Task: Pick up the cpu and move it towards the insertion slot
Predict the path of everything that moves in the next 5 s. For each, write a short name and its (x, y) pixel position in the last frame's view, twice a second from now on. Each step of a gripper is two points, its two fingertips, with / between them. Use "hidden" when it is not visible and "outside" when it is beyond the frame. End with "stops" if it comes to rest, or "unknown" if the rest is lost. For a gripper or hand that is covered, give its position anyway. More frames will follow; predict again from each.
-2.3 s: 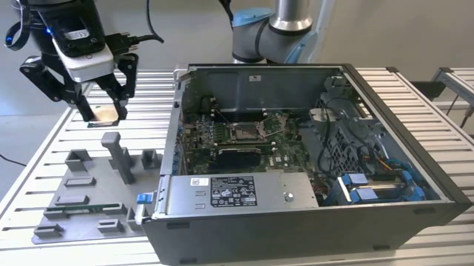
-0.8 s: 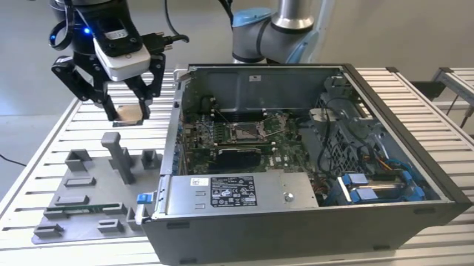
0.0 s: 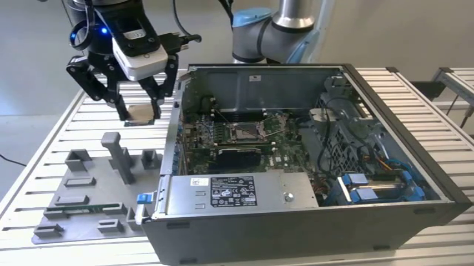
square CPU chip: (140, 114) (151, 114) (162, 114) (173, 114) (185, 113) (197, 112) (207, 112) (217, 112) (229, 111) (243, 111) (256, 110)
gripper: (146, 118)/(146, 118) (154, 118)/(154, 118) (165, 118)/(165, 118) (178, 118)/(178, 118) (191, 118)/(191, 118) (201, 117)/(201, 117) (211, 117)/(211, 117) (222, 117)/(222, 117) (233, 117)/(233, 117) (245, 117)/(245, 117) (257, 117)/(257, 117)

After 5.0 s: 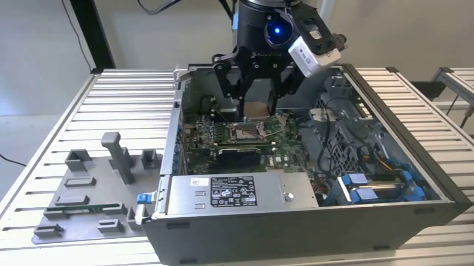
square CPU chip: (256, 110) (259, 111) (260, 109) (259, 106) (258, 102) (257, 99) (255, 93) (253, 89) (252, 86) stops
gripper: (257, 117)/(257, 117) (260, 118)/(260, 118) (260, 118)/(260, 118) (260, 117)/(260, 117) (259, 111)/(259, 111) (257, 105)/(257, 105) (256, 99)/(256, 99) (254, 94)/(254, 94) (252, 91)/(252, 91) (251, 89)/(251, 89) (250, 86)/(250, 86)

